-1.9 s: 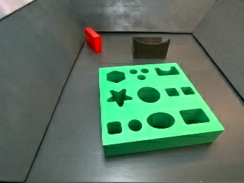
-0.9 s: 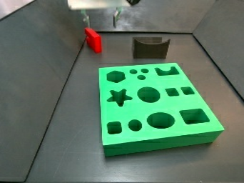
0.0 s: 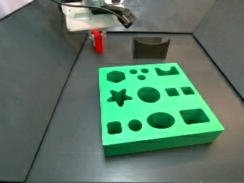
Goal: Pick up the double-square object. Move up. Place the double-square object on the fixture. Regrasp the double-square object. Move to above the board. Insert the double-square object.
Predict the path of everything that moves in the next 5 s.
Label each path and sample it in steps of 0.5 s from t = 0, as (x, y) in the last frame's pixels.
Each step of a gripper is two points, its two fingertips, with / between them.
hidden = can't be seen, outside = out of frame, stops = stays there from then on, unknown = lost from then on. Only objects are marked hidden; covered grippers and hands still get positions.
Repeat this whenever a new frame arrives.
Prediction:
red double-square block: (97, 40) (98, 39) (99, 36) (98, 28) (96, 15) (95, 2) (105, 0) (118, 0) (130, 0) (138, 2) (146, 4)
gripper: (105, 44)/(93, 46) (105, 42)/(96, 44) (105, 40)/(95, 42) (105, 32)/(95, 34) (104, 19)/(94, 20) (103, 2)/(92, 4) outside outside outside (146, 2)/(133, 3) (155, 5)/(143, 6)

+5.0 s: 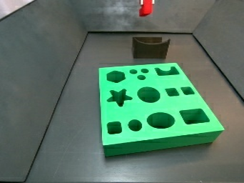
red double-square block: (146, 4) (152, 6) (151, 21) (151, 33) stops
gripper: (155, 5)/(143, 6) (162, 5)/(150, 5) (160, 19)/(148, 20) (159, 34)/(148, 34) (159, 34)/(149, 33) (168, 28)/(144, 28) (172, 7)/(146, 7) outside (176, 2)/outside (174, 2)/outside (172, 0)/outside

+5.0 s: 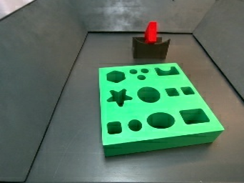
red double-square block: (151, 34) (151, 34) (151, 34) (151, 34) (151, 34) (151, 34) (152, 33) (157, 21) (162, 6) hidden hidden
gripper: (172, 0)/outside outside outside outside (165, 18)/(141, 18) (162, 35)/(139, 35) (155, 42)/(145, 42) (163, 27)/(153, 26) (169, 8)/(158, 7) outside outside

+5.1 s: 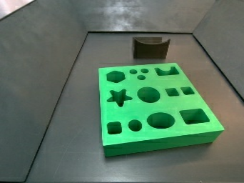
red double-square block: hidden hidden hidden hidden hidden (171, 3) (186, 16) (193, 28) (194, 39) (194, 51) (192, 65)
gripper: outside outside outside outside outside outside (201, 10)/(177, 7) (201, 32)/(181, 26) (193, 49)/(180, 41) (190, 60)/(182, 50) (190, 73)/(183, 63)

